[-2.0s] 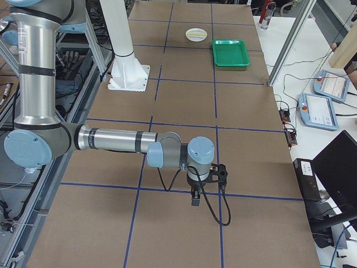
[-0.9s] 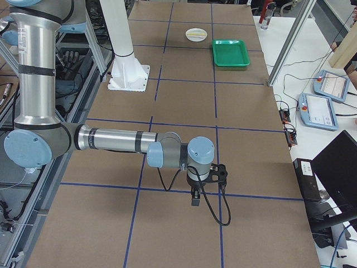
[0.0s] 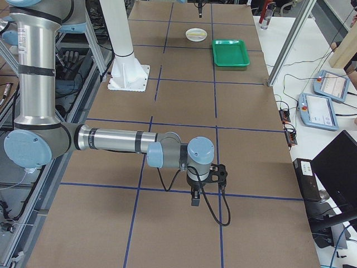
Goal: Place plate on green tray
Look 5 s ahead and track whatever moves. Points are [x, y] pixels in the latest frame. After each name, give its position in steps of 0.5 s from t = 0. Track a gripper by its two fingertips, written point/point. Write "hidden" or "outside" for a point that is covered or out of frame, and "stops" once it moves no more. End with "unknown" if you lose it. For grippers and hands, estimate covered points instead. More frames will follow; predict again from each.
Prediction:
white plate with yellow utensils: [196, 35] [196, 35] [196, 35] [196, 35] [196, 35] [195, 35] [192, 35] [191, 31] [202, 32] [213, 32] [221, 38]
right gripper: [200, 18]/[200, 15] [199, 23]/[199, 20] [198, 29]/[198, 26] [197, 31]/[198, 28] [197, 32]/[197, 29] [196, 32]/[196, 30] [194, 30]/[194, 29] [193, 26]/[193, 25] [202, 27]/[202, 25] [212, 27]/[212, 26] [219, 32]/[219, 31]

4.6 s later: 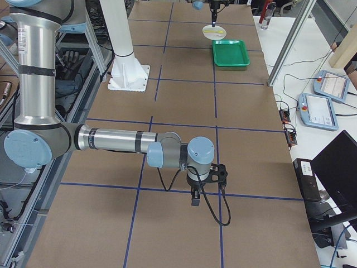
white plate with yellow utensils: [214, 32] [222, 39] [228, 45] [229, 50] [228, 51] stops
right gripper: [214, 27]/[213, 26] [220, 33]/[220, 32] [224, 39]/[224, 38] [224, 44]/[224, 43] [225, 44]/[223, 42] [226, 43]/[222, 41] outside outside outside outside outside

